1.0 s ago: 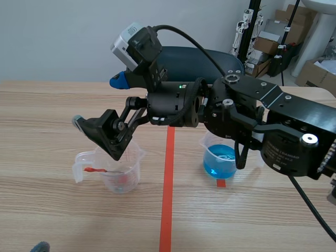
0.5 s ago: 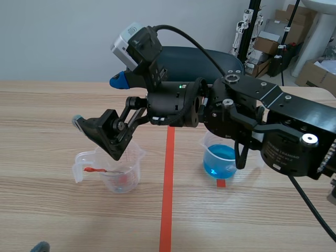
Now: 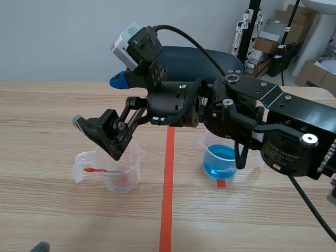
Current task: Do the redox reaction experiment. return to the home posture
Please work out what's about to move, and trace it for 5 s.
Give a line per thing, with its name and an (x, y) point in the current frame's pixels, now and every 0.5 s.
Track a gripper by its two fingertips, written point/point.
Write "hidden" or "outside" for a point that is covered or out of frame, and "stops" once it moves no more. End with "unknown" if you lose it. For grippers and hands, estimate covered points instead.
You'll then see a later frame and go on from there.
robot's left gripper: outside/(31, 244) outside/(31, 244) outside outside outside outside outside outside outside outside outside/(17, 124)
robot's right gripper: (80, 116)/(114, 82) (111, 104)/(145, 74) (156, 98)/(189, 57) (223, 85)/(260, 41) (266, 36)/outside (248, 55)/(310, 3) (245, 41)/outside (248, 46)/outside (265, 71)/outside (269, 100)/outside (272, 110)/outside

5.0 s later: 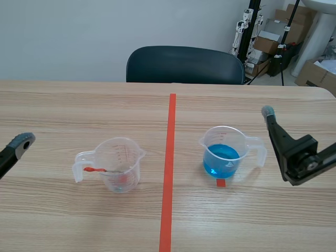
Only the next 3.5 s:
robot's right gripper: (272, 110)/outside (263, 134)/(328, 87) stops

